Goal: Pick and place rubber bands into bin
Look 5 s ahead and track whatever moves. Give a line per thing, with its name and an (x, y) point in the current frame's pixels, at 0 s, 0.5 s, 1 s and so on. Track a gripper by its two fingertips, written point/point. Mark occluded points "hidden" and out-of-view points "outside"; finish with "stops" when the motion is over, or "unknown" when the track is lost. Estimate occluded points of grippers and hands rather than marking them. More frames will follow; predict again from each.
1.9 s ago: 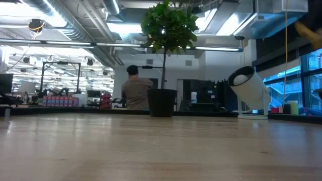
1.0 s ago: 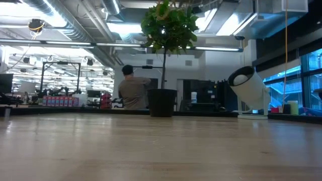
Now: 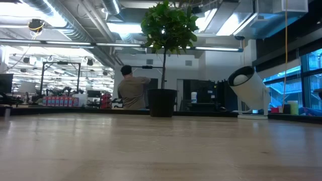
robot's left gripper: outside outside outside outside (72, 29)/(72, 29) (89, 31)/(89, 31) (75, 33)/(75, 33) (78, 36)/(78, 36) stops
robot's right gripper: outside (196, 21)/(199, 30) (183, 13)/(187, 24) (179, 10)/(181, 20) (160, 12)/(161, 14) (149, 1)/(150, 2) outside outside (212, 24)/(212, 24) (238, 59)/(238, 60) (248, 57)/(248, 57)

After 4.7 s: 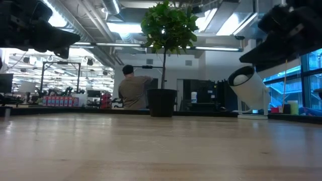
robot's right gripper: (240, 61)/(240, 61) (253, 47)/(253, 47) (260, 41)/(260, 41) (259, 44)/(258, 45) stops

